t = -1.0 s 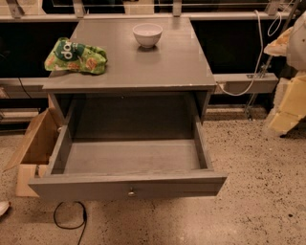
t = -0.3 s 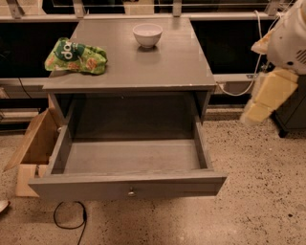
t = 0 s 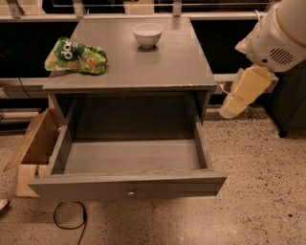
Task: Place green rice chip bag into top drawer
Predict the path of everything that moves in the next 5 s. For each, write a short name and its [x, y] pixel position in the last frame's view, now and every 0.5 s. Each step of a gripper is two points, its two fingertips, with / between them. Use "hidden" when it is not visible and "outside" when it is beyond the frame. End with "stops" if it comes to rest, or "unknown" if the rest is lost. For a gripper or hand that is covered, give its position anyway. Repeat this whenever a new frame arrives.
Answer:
robot gripper with yellow fingers: [226, 116]/[223, 110] [201, 107]/[200, 100] [188, 97]/[186, 90] [164, 83]/[161, 78] [132, 72]/[128, 67] [124, 71]/[120, 66] [111, 69]/[109, 64] [100, 69]/[97, 64] [87, 69]/[85, 64] [80, 67]/[79, 60] [76, 60]/[76, 54]

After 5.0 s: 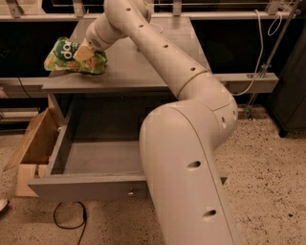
green rice chip bag: [76, 57] [74, 56] [82, 53] [95, 55] [109, 61] [119, 69] [125, 85] [131, 102] [142, 123] [148, 135] [151, 141]
robot gripper with yellow fingers: [76, 60]/[76, 54] [74, 55]/[76, 50] [83, 50]/[86, 45] [99, 52]/[102, 45] [114, 59]/[118, 51] [125, 67]/[130, 58] [130, 83]/[134, 74] [135, 99]/[139, 90] [143, 120]/[147, 111] [149, 131]/[152, 124] [152, 136]/[154, 129]

